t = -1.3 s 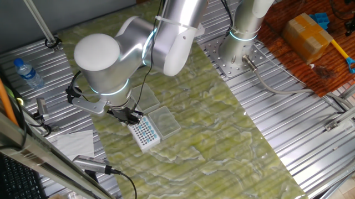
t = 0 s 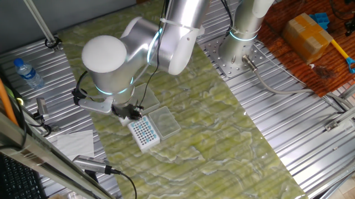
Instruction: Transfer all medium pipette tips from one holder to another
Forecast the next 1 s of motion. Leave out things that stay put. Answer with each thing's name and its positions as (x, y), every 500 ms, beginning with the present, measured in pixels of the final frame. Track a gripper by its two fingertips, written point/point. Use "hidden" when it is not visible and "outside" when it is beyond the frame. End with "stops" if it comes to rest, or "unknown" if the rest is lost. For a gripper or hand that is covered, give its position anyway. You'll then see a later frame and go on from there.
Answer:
gripper: (134, 118)/(126, 116) (139, 105)/(134, 103) (151, 97)/(151, 97)

